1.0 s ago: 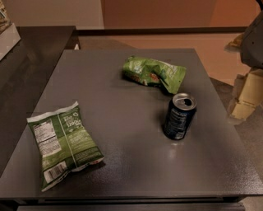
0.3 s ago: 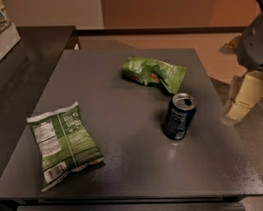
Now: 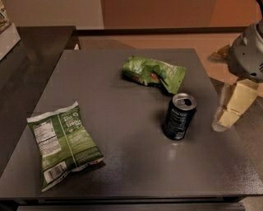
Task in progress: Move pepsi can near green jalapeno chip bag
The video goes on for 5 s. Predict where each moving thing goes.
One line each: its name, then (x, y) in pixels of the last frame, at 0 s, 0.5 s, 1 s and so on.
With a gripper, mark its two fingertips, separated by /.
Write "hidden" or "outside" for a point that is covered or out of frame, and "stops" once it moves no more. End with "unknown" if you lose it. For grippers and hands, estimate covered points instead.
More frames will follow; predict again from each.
dark blue pepsi can: (180, 117) (180, 117) (179, 116) (178, 116) (176, 116) (157, 114) (137, 111) (117, 110) (101, 111) (96, 113) (95, 115)
robot gripper: (218, 128)/(208, 58) (204, 138)/(192, 69) (193, 137)/(182, 79) (183, 131)/(175, 88) (174, 125)/(168, 98) (155, 122)/(148, 95) (135, 120)/(127, 92) (115, 119)/(105, 92) (99, 120)/(89, 94) (94, 122)/(84, 97) (93, 124)/(83, 98)

